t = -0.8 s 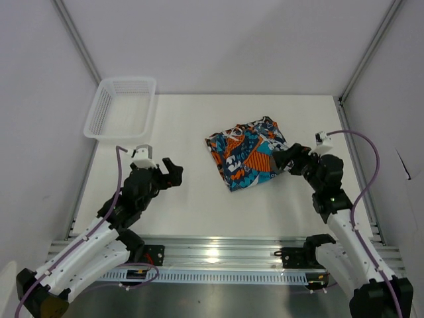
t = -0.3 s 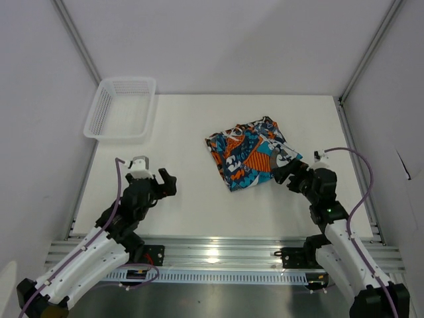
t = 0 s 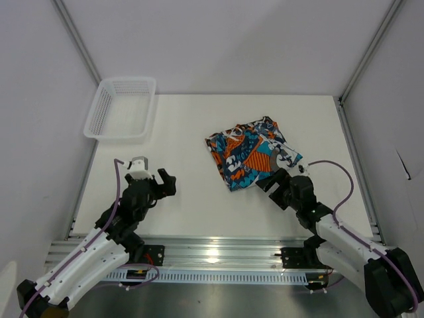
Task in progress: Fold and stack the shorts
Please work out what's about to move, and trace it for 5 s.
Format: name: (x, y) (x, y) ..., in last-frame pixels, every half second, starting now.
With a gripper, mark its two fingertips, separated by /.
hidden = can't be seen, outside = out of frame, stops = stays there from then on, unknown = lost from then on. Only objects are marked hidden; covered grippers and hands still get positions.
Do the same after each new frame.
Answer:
colorful patterned shorts: (252, 153) (252, 153) (252, 152) (278, 152) (313, 150) (308, 138) (307, 125) stops
robot's right gripper: (257, 182)/(270, 194) (259, 167)/(264, 182) (265, 165)/(266, 174) (279, 168)/(279, 168) (324, 171)/(324, 171) (317, 156)/(317, 156) (313, 143)/(313, 143) (321, 129)/(314, 143) (320, 134)/(320, 153) (281, 153)/(301, 159) (266, 165)/(287, 164)

